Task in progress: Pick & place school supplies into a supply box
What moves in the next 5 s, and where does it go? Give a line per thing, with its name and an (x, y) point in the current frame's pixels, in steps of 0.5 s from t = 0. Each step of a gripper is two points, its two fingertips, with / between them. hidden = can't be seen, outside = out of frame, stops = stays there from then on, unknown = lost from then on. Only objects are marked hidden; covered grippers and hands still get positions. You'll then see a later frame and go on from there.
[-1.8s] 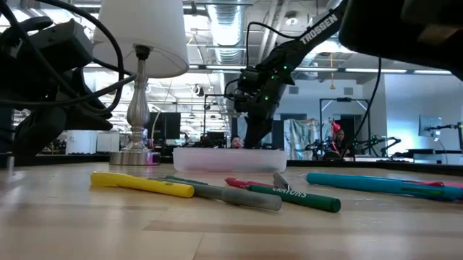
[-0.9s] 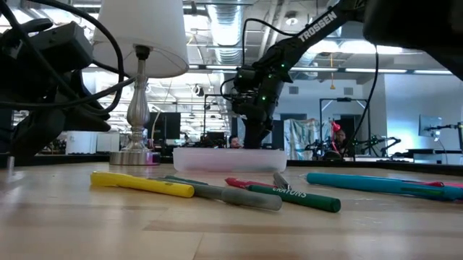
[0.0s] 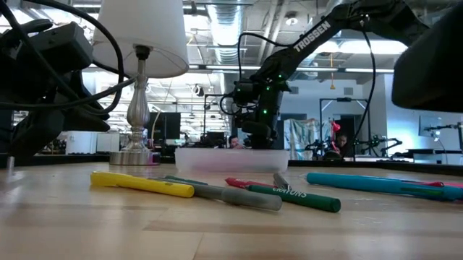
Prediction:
orange pen: hidden (255, 155) (249, 138) (237, 123) (230, 122) hidden hidden hidden hidden hidden hidden
robot's left gripper: (107, 117)/(107, 127) (107, 116)/(107, 126) (107, 117)/(107, 127) (105, 118)/(105, 128) (100, 120)/(99, 130) (99, 120)/(99, 130) (102, 118)/(102, 128) (110, 115)/(109, 125) (129, 108)/(126, 119) (143, 152)/(131, 159) (141, 164)/(124, 168)
robot's right gripper: (254, 163)/(256, 163) (254, 159)/(254, 159) (246, 143)/(246, 143) (233, 130)/(234, 130) (233, 139)/(233, 139) (230, 142)/(231, 142) (244, 117)/(245, 118) (269, 9)/(267, 14) outside outside outside

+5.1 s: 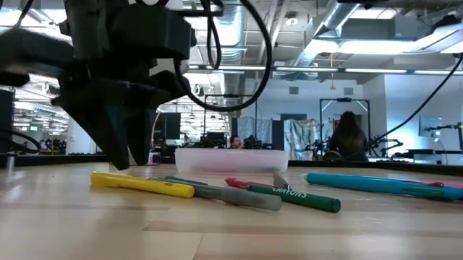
yellow highlighter: (142, 184) (142, 184) (142, 184) (147, 184) (143, 183) (135, 183) (130, 184) (126, 184) (115, 184) (110, 184) (106, 183)
robot's left gripper: (141, 164)/(124, 168) (140, 163)/(128, 165) (143, 165)/(130, 167) (141, 180)/(128, 183) (146, 167)/(133, 170) (141, 177)/(129, 181) (129, 202)/(116, 206) (109, 198)/(95, 202) (91, 200)/(75, 204) (89, 201)/(76, 203) (84, 201)/(75, 203)

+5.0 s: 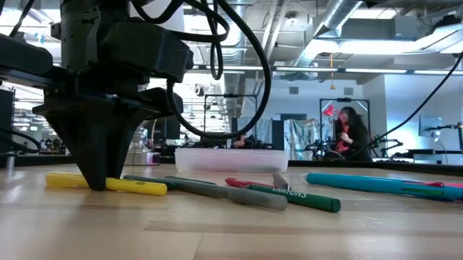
yellow highlighter: (106, 183) (97, 149) (161, 126) (208, 129) (223, 132) hidden hidden hidden hidden hidden hidden
robot's left gripper: (83, 201)/(75, 202) (83, 157)/(77, 158) (171, 117)/(169, 119) (219, 133)/(219, 134) (229, 132)/(230, 132) (227, 131)/(229, 133) (227, 124)/(225, 126) (174, 132)/(164, 134) (141, 142)/(127, 149) (142, 135)/(128, 143) (145, 134)/(132, 142)
robot's right gripper: outside (350, 6)/(339, 11) (349, 9)/(339, 13) (349, 9)/(339, 13) (349, 9)/(339, 13) (349, 8)/(339, 14) (343, 40)/(339, 46) (385, 59)/(382, 69) (438, 129)/(433, 134) outside outside

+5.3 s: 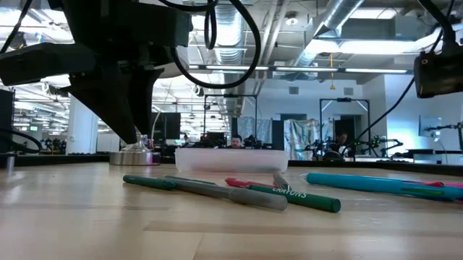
pink highlighter: (457, 186) (442, 175) (427, 163) (380, 139) (295, 107) (247, 110) (239, 137) (228, 163) stops
robot's left gripper: (146, 133)/(133, 141) (146, 133)/(134, 141) (146, 133)/(133, 141) (132, 123)/(120, 132) (113, 115)/(101, 125) (90, 109)/(75, 120) (90, 105)/(76, 116) (92, 103)/(79, 114) (123, 103)/(108, 115) (154, 132)/(139, 141) (157, 149)/(139, 154)
robot's right gripper: outside outside (452, 185)/(452, 185) (376, 142)/(376, 142) (276, 101)/(276, 101) (240, 108)/(240, 108) (233, 136)/(233, 136) (232, 135)/(233, 133) (247, 92)/(245, 92) (303, 6)/(292, 13) outside

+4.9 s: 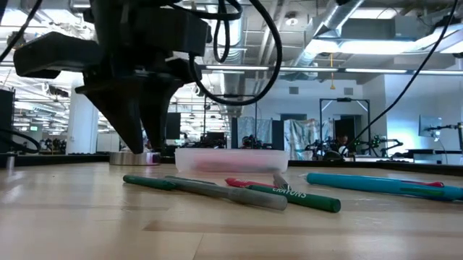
dark green marker: (150, 182) (150, 182) (150, 182) (150, 182) (150, 182) (144, 180) (134, 177) (132, 167) (194, 135) (218, 132) (218, 147)
green pen: (191, 182) (191, 182) (191, 182) (191, 182) (191, 182) (200, 182) (215, 182) (227, 182) stops
robot's left gripper: (156, 147)/(139, 152) (142, 178)/(123, 185) (148, 183)/(129, 185) (146, 184)/(126, 187) (142, 184)/(120, 188) (134, 186)/(129, 186) (124, 187)/(120, 188) (113, 167)/(110, 167) (180, 132)/(178, 133) (213, 131)/(213, 132) (214, 134)/(215, 135)
robot's right gripper: outside/(339, 2) outside outside (402, 15)/(386, 19) (397, 21)/(382, 25) (393, 23)/(379, 26) stops

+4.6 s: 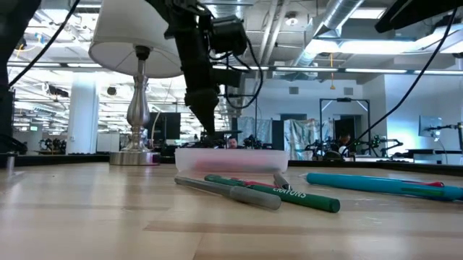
dark green marker: (221, 133) (217, 150) (216, 160) stops
robot's left gripper: (212, 133)/(212, 134) (216, 132)/(216, 134) (210, 126)/(207, 129) (154, 127)/(143, 131) (142, 116)/(130, 124) (118, 114)/(104, 120) (111, 113)/(96, 118) (114, 111)/(99, 116) stops
robot's right gripper: (393, 26)/(379, 30) (393, 26)/(379, 30) (381, 46)/(373, 52) (362, 89)/(358, 95) (333, 119)/(335, 125) (325, 166)/(329, 165) (322, 166)/(327, 164) (331, 170)/(341, 168) (348, 200)/(356, 196) (354, 202)/(358, 198) (345, 191)/(346, 189)

